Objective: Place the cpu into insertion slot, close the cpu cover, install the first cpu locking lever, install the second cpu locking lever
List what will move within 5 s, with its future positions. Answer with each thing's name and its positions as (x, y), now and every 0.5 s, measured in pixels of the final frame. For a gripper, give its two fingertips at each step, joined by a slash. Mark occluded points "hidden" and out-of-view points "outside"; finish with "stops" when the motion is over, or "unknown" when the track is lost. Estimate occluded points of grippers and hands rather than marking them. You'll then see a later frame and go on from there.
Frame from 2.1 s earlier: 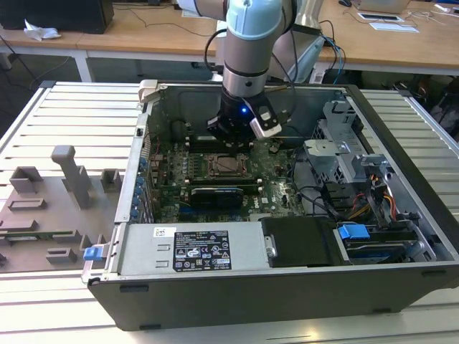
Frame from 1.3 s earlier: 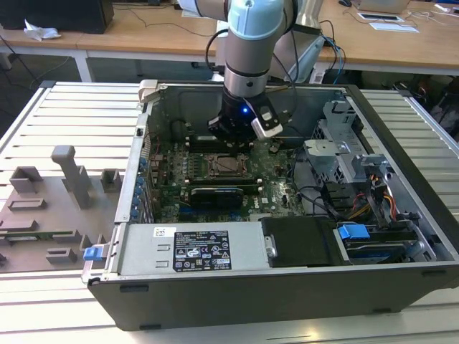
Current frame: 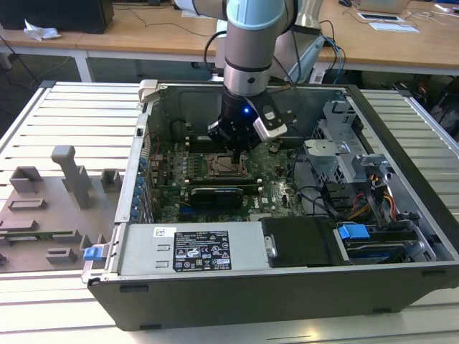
gripper: (236, 162)/(236, 162) (237, 152)/(237, 152) (238, 144)/(238, 144) (238, 144)/(238, 144) (238, 144)/(238, 144) (238, 150)/(238, 150) (237, 157)/(236, 157) (234, 156)/(234, 156) (230, 162)/(230, 162) (216, 169)/(215, 169) (209, 175)/(209, 175)

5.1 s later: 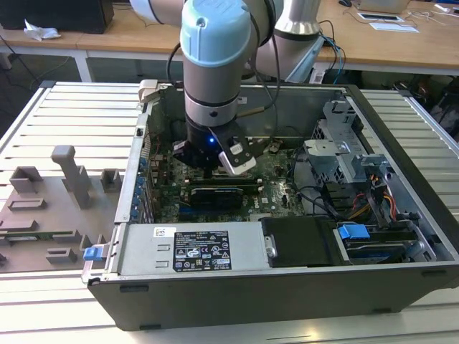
gripper: (209, 176)/(208, 176) (208, 177)/(208, 177) (208, 177)/(208, 177) (208, 177)/(208, 177) (208, 177)/(207, 177) (207, 178)/(207, 178) (208, 174)/(207, 174) (212, 172)/(212, 172) (223, 171)/(222, 171) (227, 174)/(226, 174) (228, 173)/(228, 173)

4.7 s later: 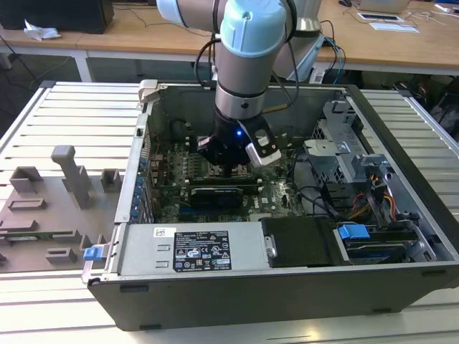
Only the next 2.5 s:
gripper: (228, 175)/(227, 175) (228, 170)/(228, 171) (228, 163)/(228, 163) (229, 149)/(229, 149) (230, 136)/(230, 136) (230, 135)/(230, 135)

